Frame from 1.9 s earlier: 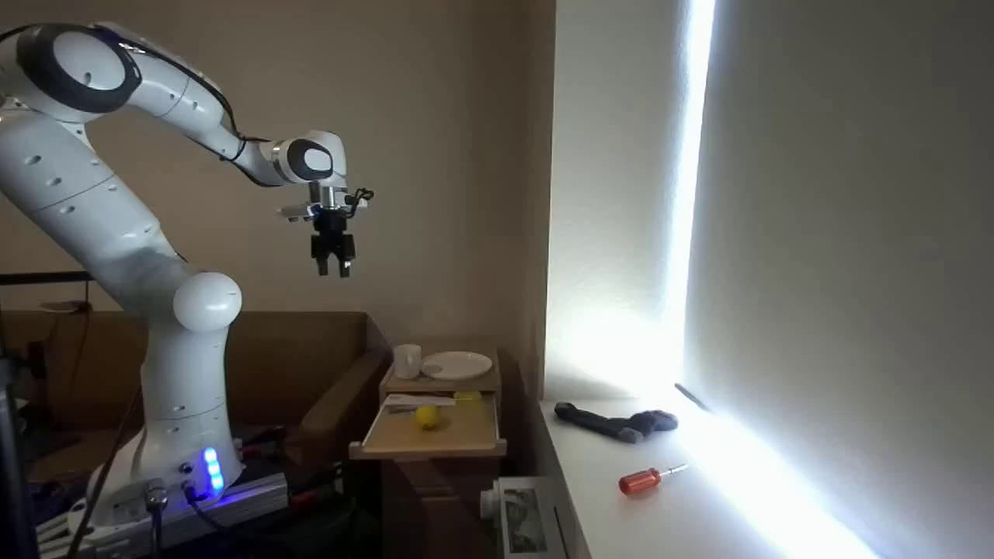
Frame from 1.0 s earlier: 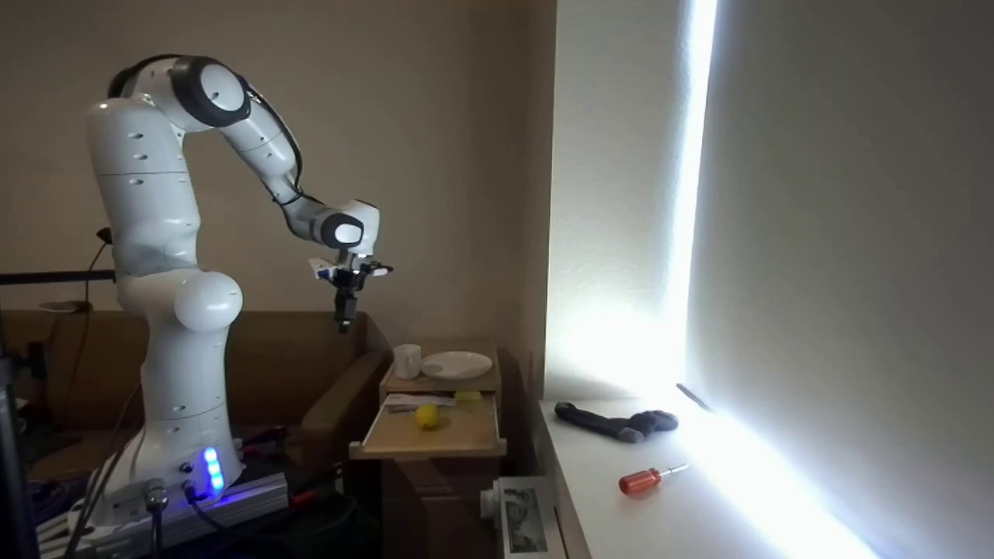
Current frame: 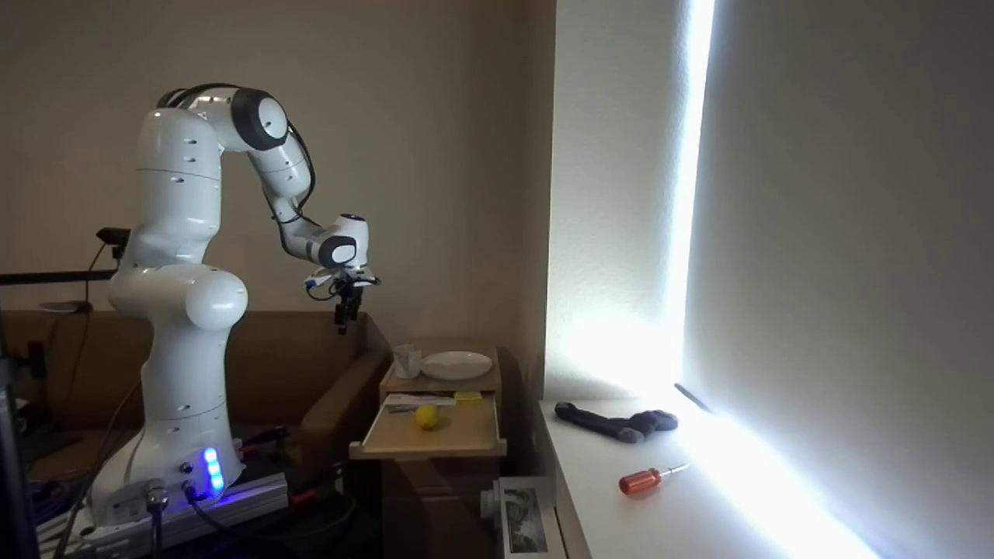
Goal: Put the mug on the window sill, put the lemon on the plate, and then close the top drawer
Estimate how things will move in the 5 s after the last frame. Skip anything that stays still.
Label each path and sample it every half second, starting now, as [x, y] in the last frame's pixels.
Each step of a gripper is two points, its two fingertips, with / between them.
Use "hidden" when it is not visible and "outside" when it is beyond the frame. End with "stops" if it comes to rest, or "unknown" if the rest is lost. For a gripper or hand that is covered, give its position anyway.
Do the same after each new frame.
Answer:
gripper: [345, 334]/[354, 321] [355, 333]/[370, 319] [377, 346]/[395, 332] [377, 348]/[395, 334] [380, 358]/[398, 344] [381, 360]/[399, 346] [386, 365]/[403, 351] [386, 367]/[403, 353] [388, 367]/[401, 357] [394, 365]/[397, 362] [394, 365]/[395, 364]

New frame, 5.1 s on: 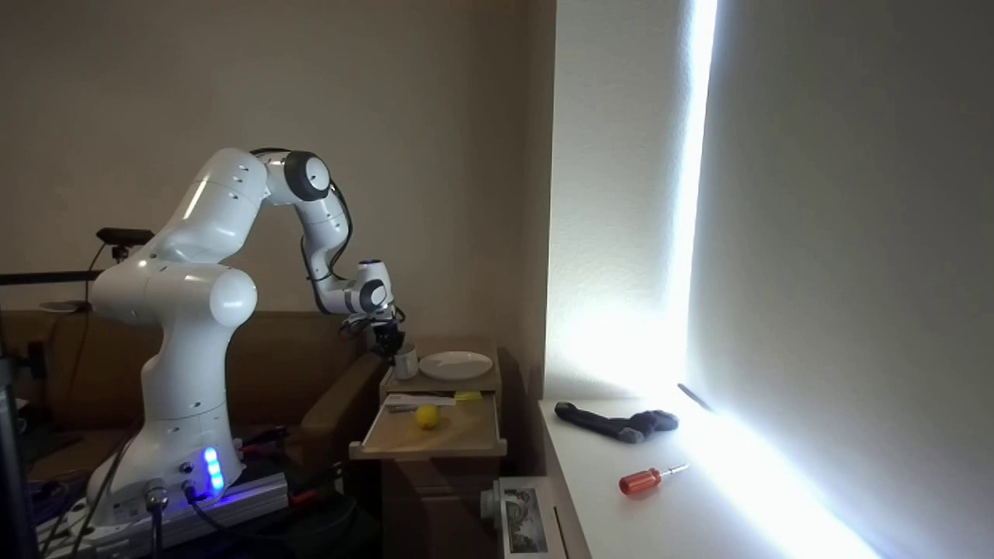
white mug: [405, 362] [424, 340] [451, 334] [458, 339] [497, 357] [546, 379] [595, 401] [593, 416] [592, 431] stops
gripper: [394, 364]/[395, 364] [412, 339]/[413, 339] [439, 332]/[441, 332] [440, 332]/[442, 332] [496, 358]/[498, 358] [552, 386]/[555, 386] [575, 393]/[577, 393] [569, 424]/[571, 424] [574, 422]/[576, 422] [574, 423]/[582, 425] [577, 404]/[605, 407]

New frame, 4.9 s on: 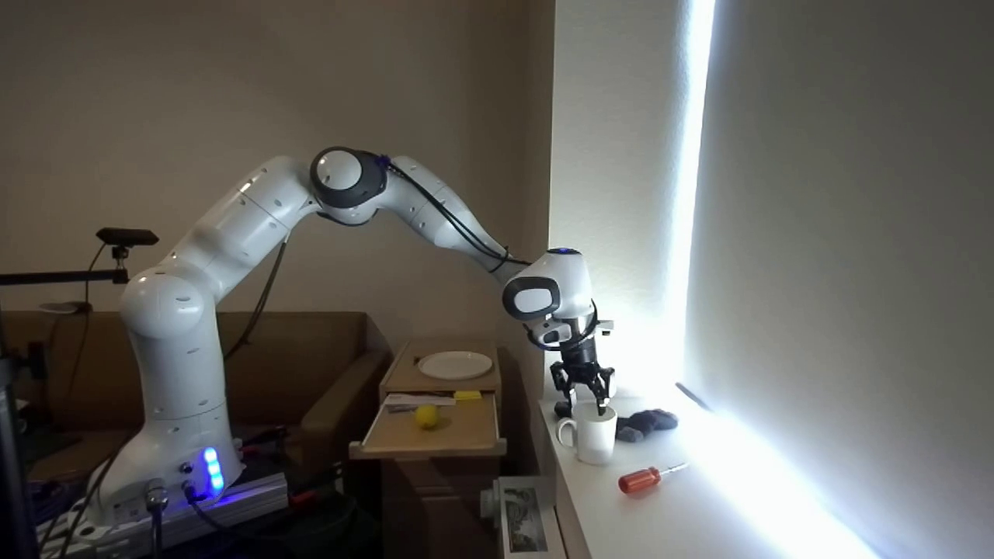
gripper: [576, 410]/[602, 413] [560, 347]/[599, 345] [482, 322]/[521, 320] [467, 322]/[506, 320] [417, 355]/[452, 351] [382, 367]/[416, 362] [381, 370]/[414, 364] [383, 385]/[415, 377] [390, 395]/[422, 387] [401, 397]/[432, 390] [405, 400]/[436, 394]

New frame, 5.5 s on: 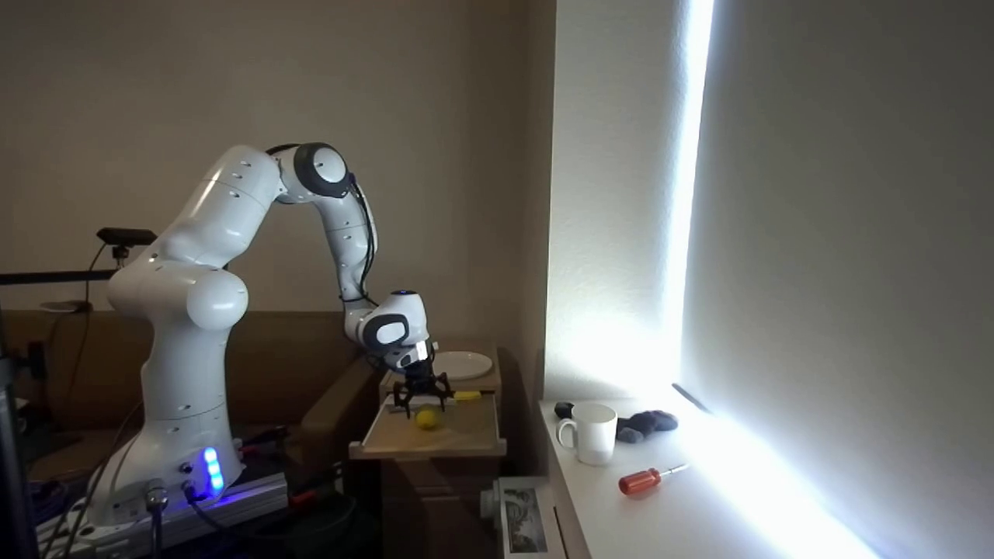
yellow lemon: [427, 418] [427, 418] [427, 418] [422, 386] [416, 350] [415, 344] [415, 346] [420, 331] [428, 328] [433, 339] [434, 346]
gripper: [412, 417]/[443, 409] [412, 418]/[443, 411] [419, 422]/[442, 416] [420, 413]/[443, 407] [413, 364]/[434, 354] [408, 357]/[428, 347] [409, 352]/[427, 342] [416, 327]/[433, 318] [423, 339]/[440, 329] [426, 349]/[443, 342] [427, 351]/[444, 345]

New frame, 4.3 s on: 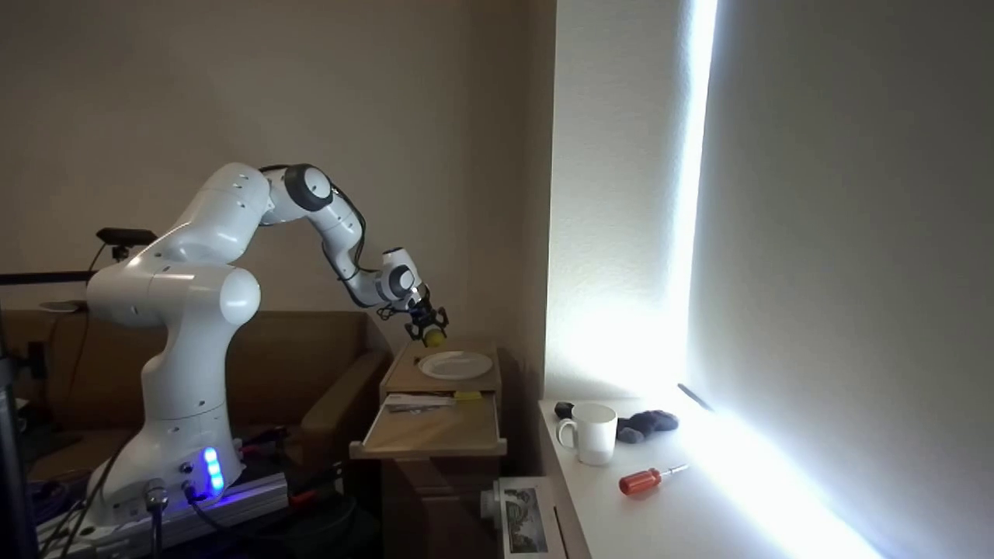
yellow lemon: [433, 337] [432, 341] [438, 351] [444, 361] stops
gripper: [428, 346]/[445, 337] [426, 350]/[443, 343] [435, 355]/[453, 350] [438, 366]/[456, 364] [438, 358]/[460, 357] [447, 349]/[472, 346] [441, 351]/[471, 352] [440, 352]/[471, 352] [426, 382]/[458, 389] [420, 416]/[450, 433] [415, 432]/[442, 448]

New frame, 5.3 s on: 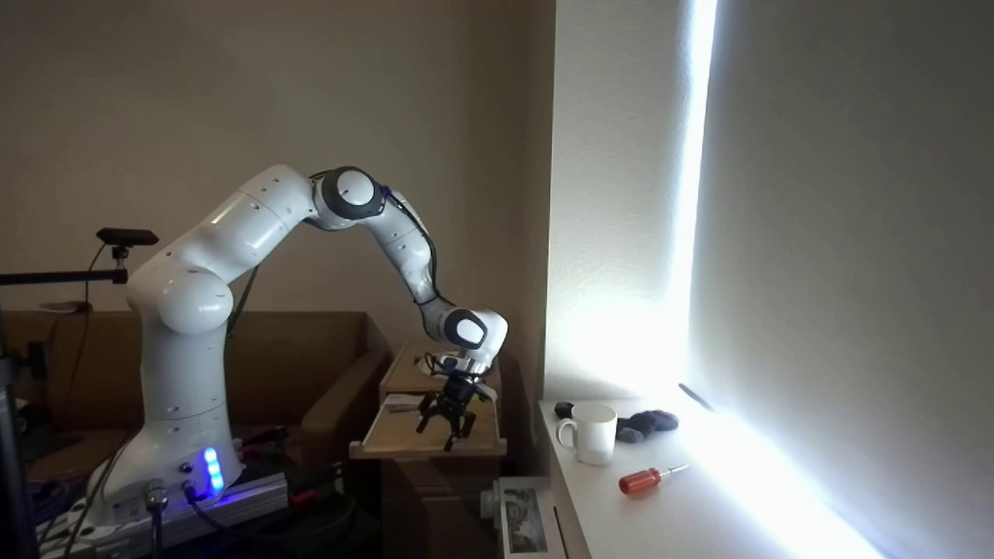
wooden drawer: [433, 427] [433, 427] [433, 427] [434, 424] [435, 416] [437, 409] [438, 405] [439, 402] stops
gripper: [421, 435]/[447, 451] [442, 466]/[464, 488] [458, 481]/[471, 506] [458, 480]/[471, 504] [452, 462]/[465, 484] [435, 424]/[453, 440] [412, 419]/[431, 433] [409, 434]/[427, 448] [414, 419]/[430, 435] [416, 417]/[432, 432] [430, 429]/[446, 443]

